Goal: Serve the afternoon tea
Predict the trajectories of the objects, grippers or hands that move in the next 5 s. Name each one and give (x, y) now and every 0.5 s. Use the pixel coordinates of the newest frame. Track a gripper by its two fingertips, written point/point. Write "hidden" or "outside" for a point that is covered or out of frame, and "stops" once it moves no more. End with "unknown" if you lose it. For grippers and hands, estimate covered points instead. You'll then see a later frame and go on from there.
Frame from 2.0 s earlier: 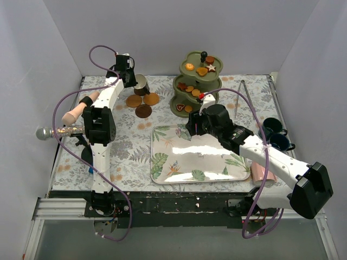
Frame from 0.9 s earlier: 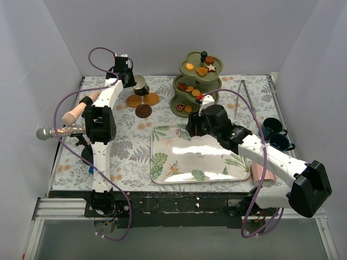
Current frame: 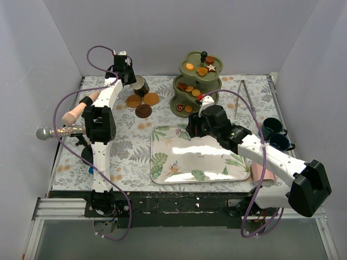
left gripper: (135, 81)/(133, 84) (136, 80)/(133, 84) (137, 80)/(133, 83) (140, 79)/(131, 86) (140, 79)/(130, 86) (140, 84)/(130, 91) (142, 93)/(132, 100) (146, 96)/(135, 102) stops
right gripper: (187, 128)/(191, 137) (187, 129)/(191, 138) (188, 129)/(193, 138) (195, 125)/(198, 134) (213, 128)/(220, 135) (234, 133)/(246, 137) (244, 144)/(256, 149) (250, 156)/(265, 162) (249, 158)/(272, 169) (248, 159)/(271, 169) (248, 161)/(269, 171)

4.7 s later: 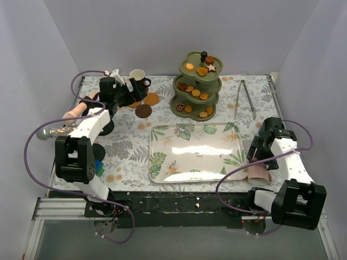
pink mug: (259, 171) (256, 173) (254, 174) (253, 175) (255, 173) (255, 174) (253, 175) (252, 175) (250, 171) (245, 163) (231, 156)
left gripper: (146, 96)/(136, 102) (147, 96)/(136, 102) (147, 95)/(137, 102) (148, 95)/(137, 102) (152, 95)/(141, 101) (162, 93)/(152, 103) (162, 94)/(153, 104) (161, 95)/(152, 104) (164, 99)/(155, 109) (177, 111)/(167, 122) (191, 127)/(183, 139)
right gripper: (248, 159)/(270, 170) (248, 162)/(268, 172) (248, 165)/(265, 174) (248, 165)/(264, 176) (255, 153)/(265, 161) (252, 154)/(267, 167) (244, 167)/(262, 181) (243, 167)/(261, 180) (241, 163)/(259, 176) (238, 153)/(255, 166) (224, 146)/(241, 159)

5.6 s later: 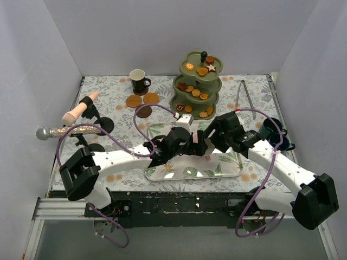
pink mug: (209, 147) (201, 149) (197, 139) (185, 126) (178, 123) (179, 122) (182, 121) (179, 140) (178, 141) (177, 140) (158, 122)
left gripper: (206, 145)/(202, 156) (201, 148)/(198, 154) (196, 139)/(192, 143) (181, 126)/(178, 129) (174, 123)/(171, 127) (174, 121)/(168, 125) (175, 119)/(165, 123) (174, 126)/(164, 128) (175, 134)/(164, 132) (172, 135)/(167, 136) (152, 118)/(148, 120)
right gripper: (204, 137)/(217, 151) (202, 136)/(214, 146) (205, 127)/(215, 138) (194, 132)/(201, 144) (177, 137)/(185, 151) (178, 132)/(185, 144) (186, 127)/(189, 133) (184, 140)/(187, 145) (184, 140)/(187, 146) (183, 140)/(187, 146) (190, 135)/(197, 144)

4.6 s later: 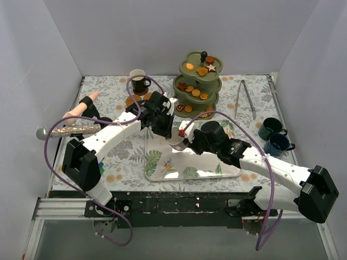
pink mug: (177, 139) (151, 116) (131, 96) stops
left gripper: (171, 135)/(168, 137) (145, 112)/(142, 115) (125, 92)/(122, 96) (123, 90)/(121, 93) (124, 91)/(121, 94) (124, 90)/(122, 93) (125, 90)/(122, 93) (125, 91)/(122, 94) (125, 92)/(122, 95) (125, 92)/(122, 95) (127, 90)/(122, 93)
right gripper: (183, 140)/(188, 146) (193, 133)/(200, 144) (197, 131)/(205, 144) (196, 133)/(204, 146) (194, 135)/(203, 147) (194, 137)/(203, 149) (194, 138)/(203, 149) stops

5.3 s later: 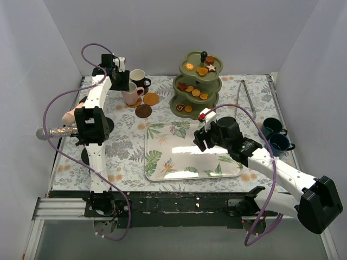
dark green mug: (271, 128) (271, 128) (271, 128) (271, 128) (271, 128) (271, 128) (271, 128) (270, 128) (260, 118) (231, 110) (193, 127)
left gripper: (129, 89)/(121, 91) (128, 89)/(123, 91) (129, 89)/(124, 91) (133, 89)/(123, 91) (130, 84)/(119, 85) (130, 88)/(119, 90) (134, 99)/(124, 102) stops
right gripper: (194, 140)/(203, 152) (194, 141)/(203, 152) (194, 141)/(203, 152) (195, 141)/(203, 152) (199, 138)/(206, 150) (226, 127)/(232, 136) (251, 123)/(261, 125) (254, 125)/(262, 126) (250, 116)/(254, 117) (221, 110)/(225, 111) (184, 128)/(188, 128)

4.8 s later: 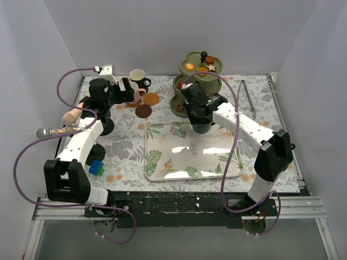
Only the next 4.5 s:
dark green mug: (202, 123) (173, 133) (141, 138) (132, 141) (131, 141) (131, 141) (131, 141) (131, 141) (136, 134) (149, 113)
left gripper: (133, 98)/(123, 102) (131, 97)/(120, 102) (118, 95)/(108, 101) (115, 94)/(104, 100) (121, 97)/(110, 103) (126, 100)/(115, 106) (127, 115)/(119, 121) (128, 132)/(123, 136) (133, 132)/(129, 135) (146, 111)/(142, 114)
right gripper: (193, 123)/(197, 124) (165, 135)/(169, 135) (134, 144)/(138, 143) (129, 147)/(134, 147) (140, 140)/(146, 145) (151, 132)/(158, 143) (167, 131)/(173, 142) (183, 130)/(189, 140) (192, 129)/(197, 139) (196, 126)/(201, 136)

